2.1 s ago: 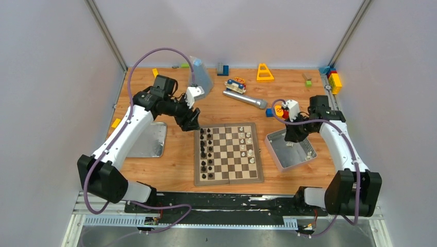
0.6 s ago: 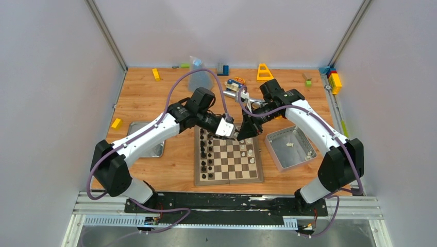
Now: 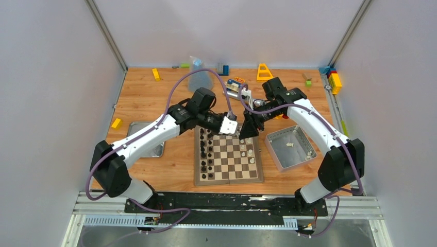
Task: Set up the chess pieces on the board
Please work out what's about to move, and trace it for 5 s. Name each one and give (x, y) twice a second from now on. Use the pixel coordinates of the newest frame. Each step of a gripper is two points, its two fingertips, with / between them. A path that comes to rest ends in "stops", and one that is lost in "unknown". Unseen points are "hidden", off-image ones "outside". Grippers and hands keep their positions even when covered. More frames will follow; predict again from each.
white chess piece: (239, 133) (238, 121) (238, 113) (242, 115) (247, 119) (252, 123) hidden hidden hidden hidden hidden
robot's left gripper: (237, 133)/(236, 136) (235, 118)/(235, 121) (237, 112)/(238, 114) (237, 111)/(238, 113) (237, 111)/(238, 114) (216, 107)/(222, 120) (193, 103)/(204, 117) (189, 105)/(200, 119) (186, 104)/(198, 118) stops
robot's right gripper: (240, 137)/(241, 133) (245, 113)/(249, 106) (241, 115)/(244, 110) (241, 113)/(241, 112) (242, 113)/(242, 112) (254, 124)/(256, 123) (258, 137)/(259, 136) (257, 143)/(258, 141) (254, 146)/(255, 144) stops

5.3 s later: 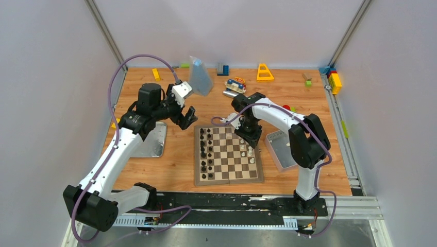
robot's right gripper: (254, 147)/(255, 145) (254, 147)/(255, 145) (253, 147)/(255, 145) (253, 148)/(255, 144) (252, 147)/(254, 144) (251, 147)/(253, 144) (255, 135)/(261, 129) (288, 147)/(297, 142) (291, 146)/(298, 139) (291, 146)/(296, 141) (291, 145)/(293, 143)

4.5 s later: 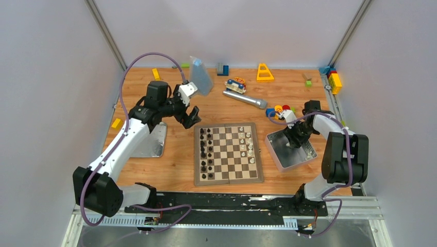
white chess piece: (290, 144) (289, 143) (280, 135) (258, 132) hidden hidden hidden hidden hidden hidden hidden
robot's left gripper: (189, 105)/(200, 119) (190, 105)/(200, 119) (197, 106)/(205, 121) (224, 114)/(224, 133) (243, 127)/(239, 140) (245, 131)/(243, 138) (246, 134)/(246, 135) (244, 133)/(244, 133) (240, 146)/(240, 146) (246, 153)/(246, 153) (255, 164)/(255, 164)
robot's right gripper: (291, 146)/(296, 141) (291, 145)/(293, 143) (288, 143)/(289, 141) (260, 134)/(261, 132) (247, 136)/(247, 134) (247, 136)/(247, 134) (247, 136)/(247, 134) (249, 139)/(249, 133) (264, 131)/(271, 125) (277, 124)/(288, 120) (285, 122)/(297, 120)

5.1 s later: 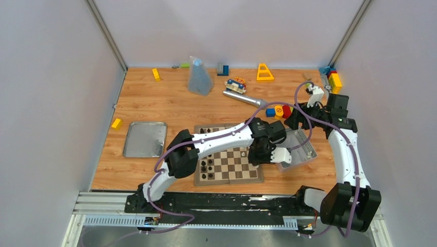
deep metal tin with pink sides: (291, 148) (291, 148) (291, 148) (291, 148) (291, 148) (291, 148) (294, 148) (304, 149) stops
robot's left gripper: (255, 166)/(255, 166) (252, 169)/(252, 169) (253, 168)/(253, 169) (252, 167)/(252, 169) (253, 165)/(252, 170) (253, 158)/(252, 165) (247, 141)/(247, 152) (242, 143)/(242, 153) (237, 139)/(237, 150) (229, 135)/(228, 146) (222, 133)/(221, 144)
robot's right gripper: (285, 122)/(297, 119) (285, 122)/(297, 120) (285, 123)/(297, 120) (284, 123)/(296, 120) (284, 123)/(296, 120) (286, 131)/(298, 128) (301, 141)/(310, 139) (322, 149)/(324, 150) (319, 144)/(333, 144) (295, 141)/(304, 136) (293, 140)/(300, 133)

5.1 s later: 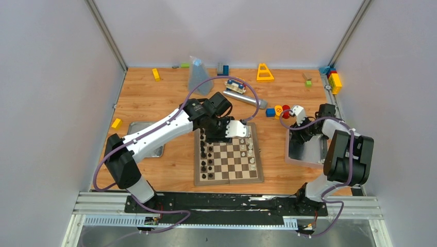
white chess piece: hidden hidden hidden (292, 134) (267, 132) hidden hidden hidden hidden hidden hidden
robot's left gripper: (220, 132)/(219, 143) (219, 132)/(218, 143) (219, 131)/(218, 142) (221, 127)/(221, 137) (234, 116)/(234, 135) (248, 123)/(244, 138) (250, 126)/(247, 136) (250, 127)/(248, 133) (249, 128)/(248, 132) (241, 119)/(241, 122) (240, 110)/(240, 113)
robot's right gripper: (292, 139)/(297, 132) (290, 135)/(292, 131) (291, 133)/(292, 132) (294, 141)/(295, 139) (272, 128)/(272, 127) (250, 131)/(250, 129) (249, 132)/(249, 131) (249, 132)/(249, 131) (249, 132)/(249, 131) (254, 121)/(256, 113) (254, 105)/(256, 100)

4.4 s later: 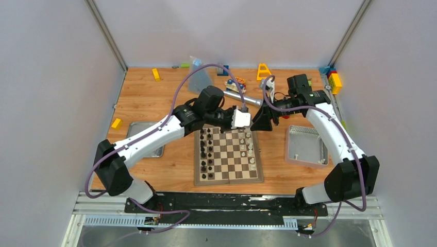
white chess piece: hidden hidden (243, 109) (243, 109) (243, 109) (243, 109) (250, 115) hidden hidden hidden (253, 175)
robot's left gripper: (245, 124)/(245, 127) (239, 110)/(240, 113) (241, 108)/(242, 111) (242, 108)/(243, 110) (242, 108)/(243, 111) (242, 108)/(243, 111) (231, 102)/(236, 120) (198, 99)/(208, 115) (186, 99)/(198, 114) (183, 98)/(196, 113) (183, 98)/(195, 112)
robot's right gripper: (251, 128)/(253, 121) (254, 105)/(257, 99) (249, 111)/(250, 108) (246, 110)/(247, 109) (245, 111)/(245, 110) (244, 110)/(244, 110) (249, 109)/(249, 109) (259, 141)/(260, 139) (260, 173)/(260, 171) (259, 176)/(259, 174) (255, 174)/(256, 172)

